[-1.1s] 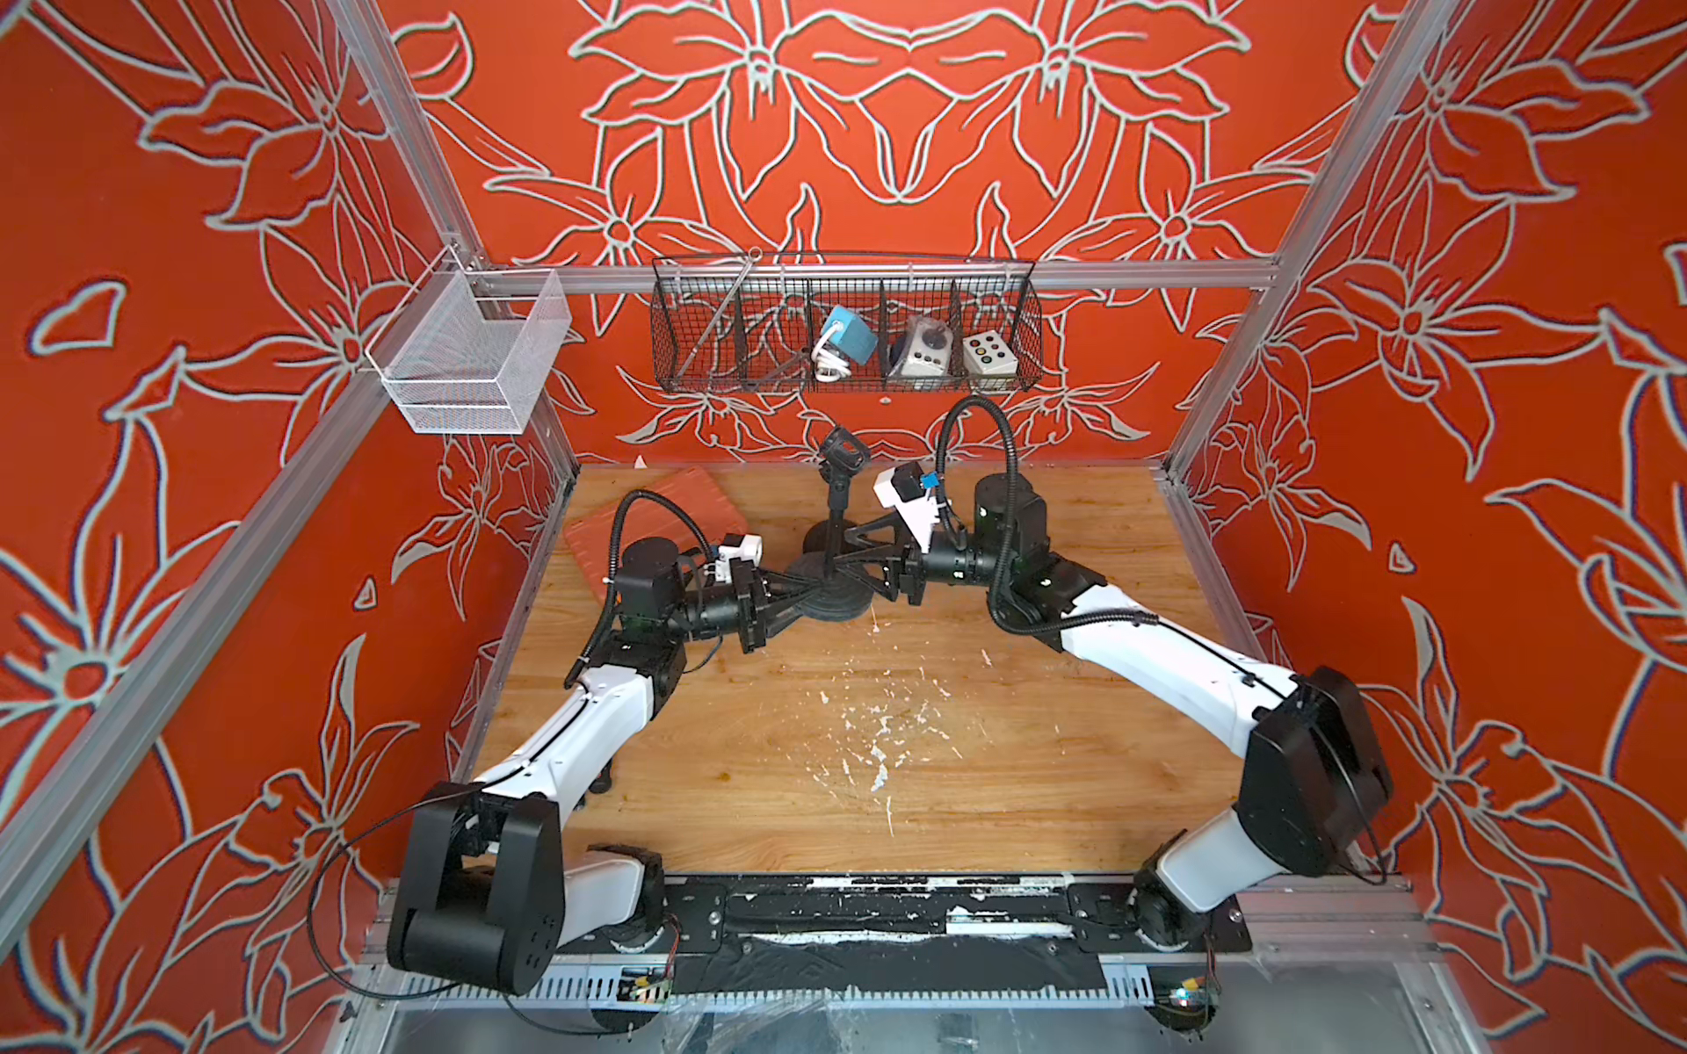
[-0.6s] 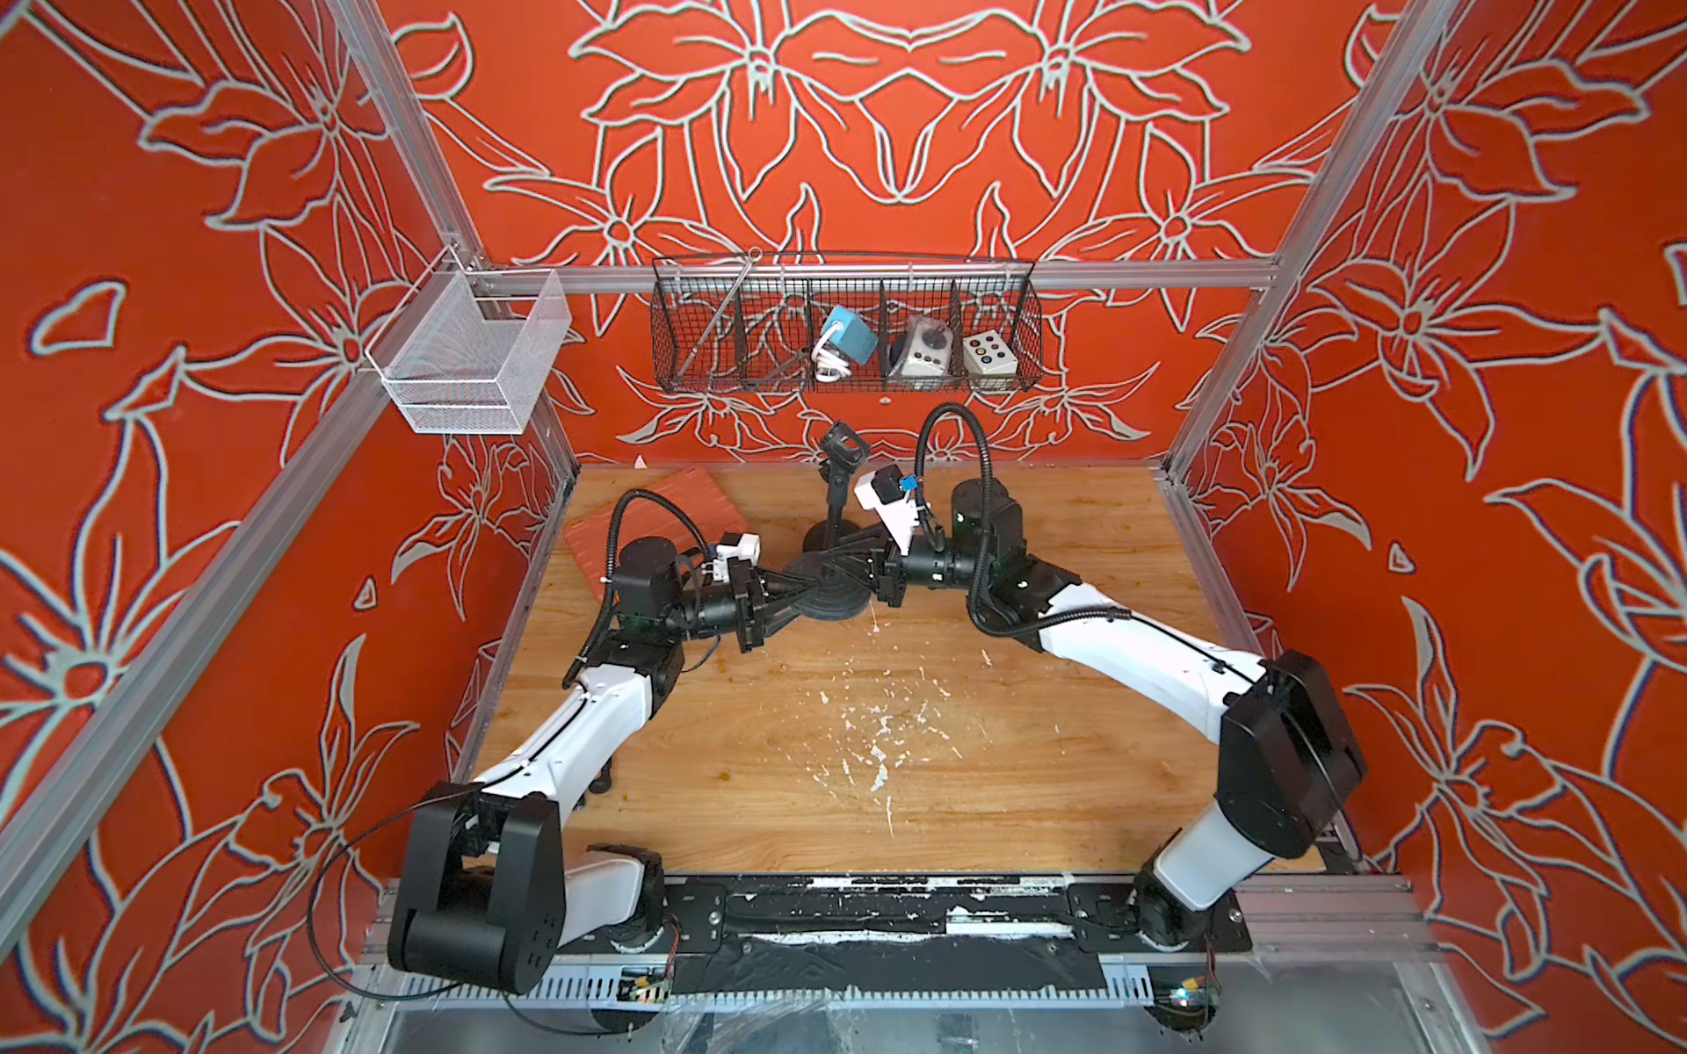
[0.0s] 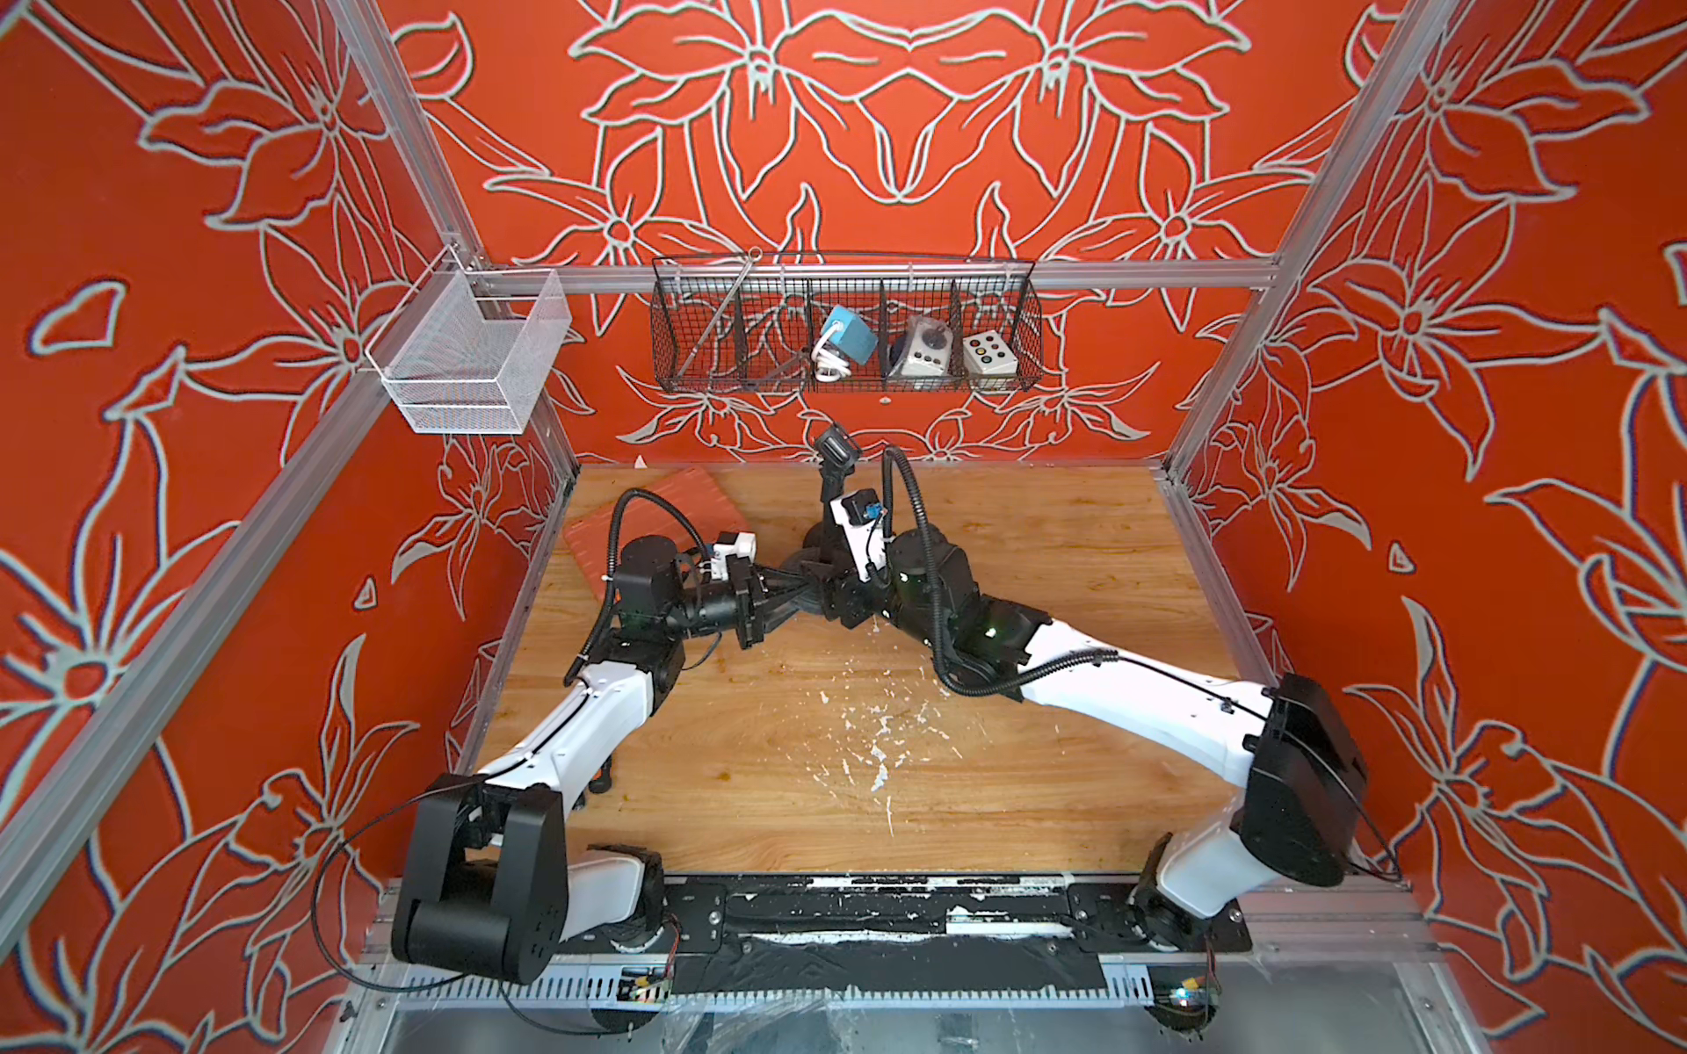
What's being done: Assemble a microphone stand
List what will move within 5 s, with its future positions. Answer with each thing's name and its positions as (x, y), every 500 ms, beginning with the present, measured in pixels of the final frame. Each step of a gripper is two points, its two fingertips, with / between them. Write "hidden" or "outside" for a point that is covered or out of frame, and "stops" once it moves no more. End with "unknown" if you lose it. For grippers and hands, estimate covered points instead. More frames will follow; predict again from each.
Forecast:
black microphone stand with round base: (828, 580) (833, 582) (833, 580) (827, 575) (820, 573) (826, 576) (832, 579) (826, 574) (816, 565) (797, 544) (792, 537)
robot's left gripper: (815, 591)/(815, 583) (815, 589)/(815, 582) (817, 594)/(817, 587) (813, 594)/(813, 587) (811, 586)/(811, 579) (813, 586)/(813, 579) (817, 593)/(817, 586) (813, 591)/(814, 583) (812, 582)/(813, 575) (790, 576)/(792, 570) (767, 564)/(773, 564)
robot's right gripper: (801, 566)/(843, 541) (843, 572)/(864, 547) (830, 561)/(845, 534) (810, 561)/(815, 555) (792, 559)/(833, 540) (850, 565)/(871, 541) (829, 563)/(839, 537) (814, 552)/(820, 544) (812, 545)/(840, 534) (894, 576)/(941, 542) (970, 582)/(1022, 569)

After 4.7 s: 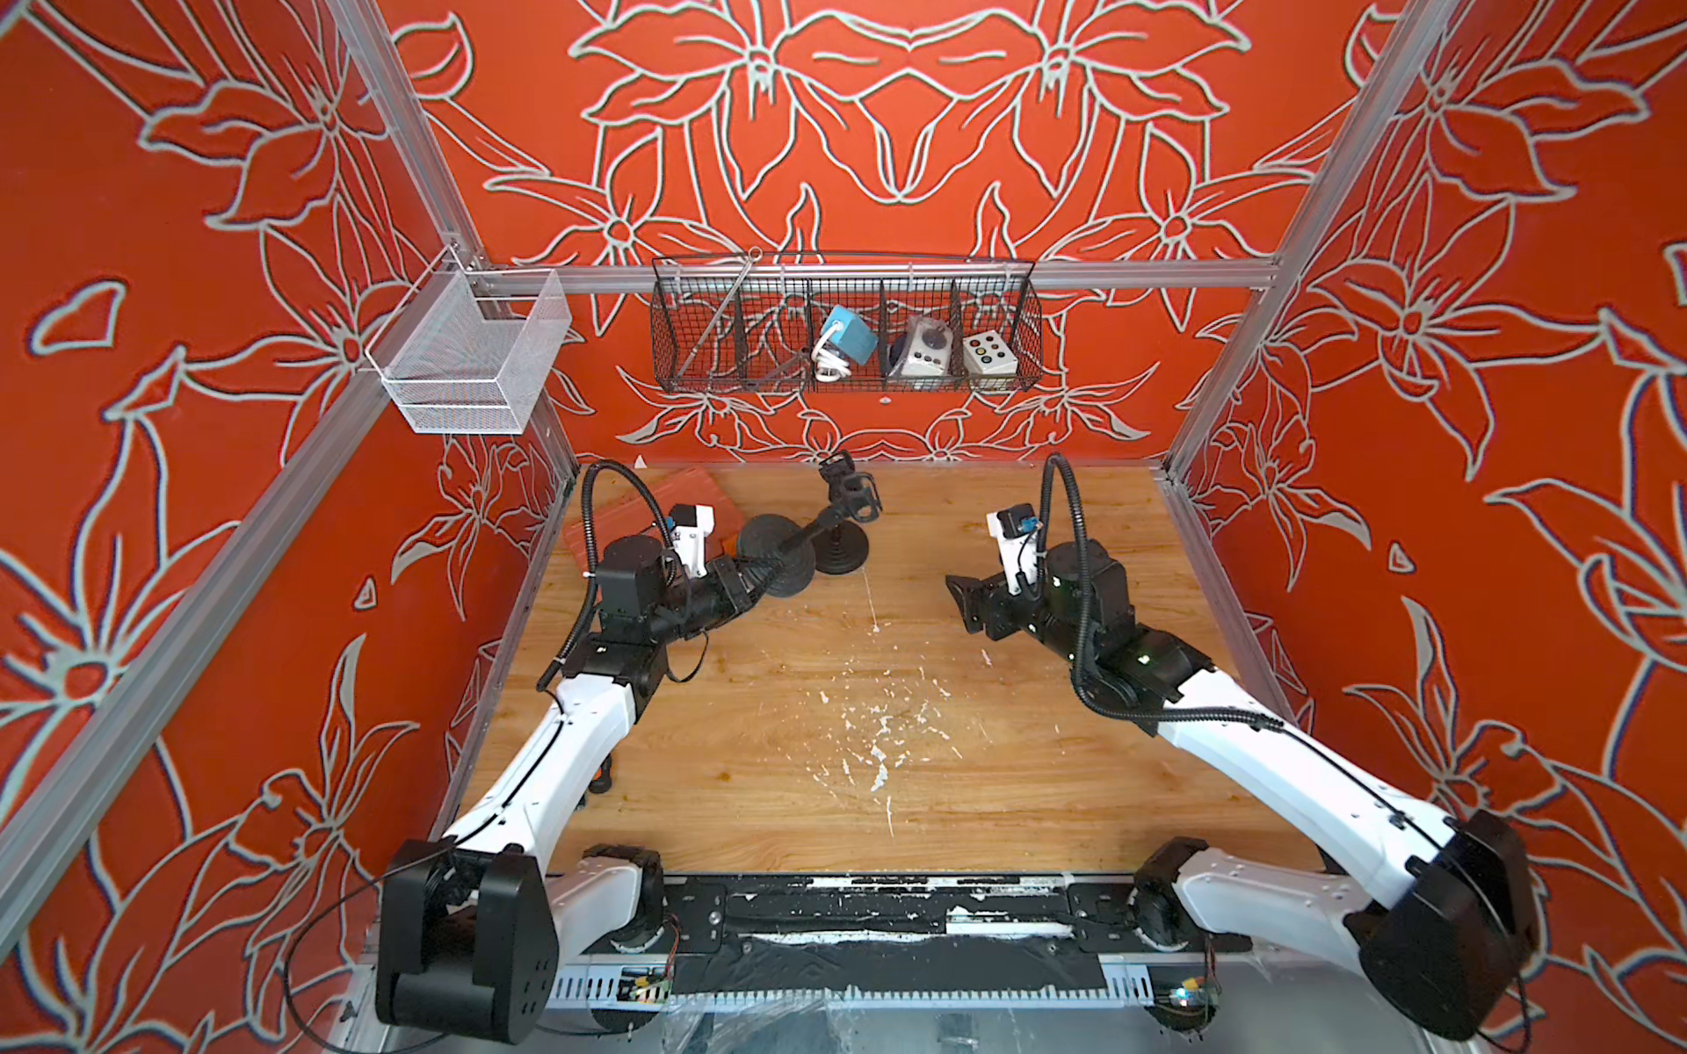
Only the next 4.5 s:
black microphone stand with round base: (793, 543) (791, 532) (770, 601) (780, 609) (790, 618) (783, 629) stops
robot's left gripper: (775, 569)/(780, 566) (768, 555)/(774, 553) (758, 629)/(761, 623) (771, 646)/(775, 640) (782, 647)/(790, 635) (759, 665)/(772, 650) (741, 685)/(757, 670) (655, 619)/(695, 608) (652, 627)/(693, 622) (658, 626)/(711, 623)
robot's right gripper: (948, 579)/(999, 558) (981, 581)/(1032, 570) (976, 593)/(1026, 582) (973, 596)/(1022, 586) (972, 595)/(1021, 586) (978, 594)/(1028, 586) (1001, 598)/(1054, 594) (1079, 611)/(1142, 611) stops

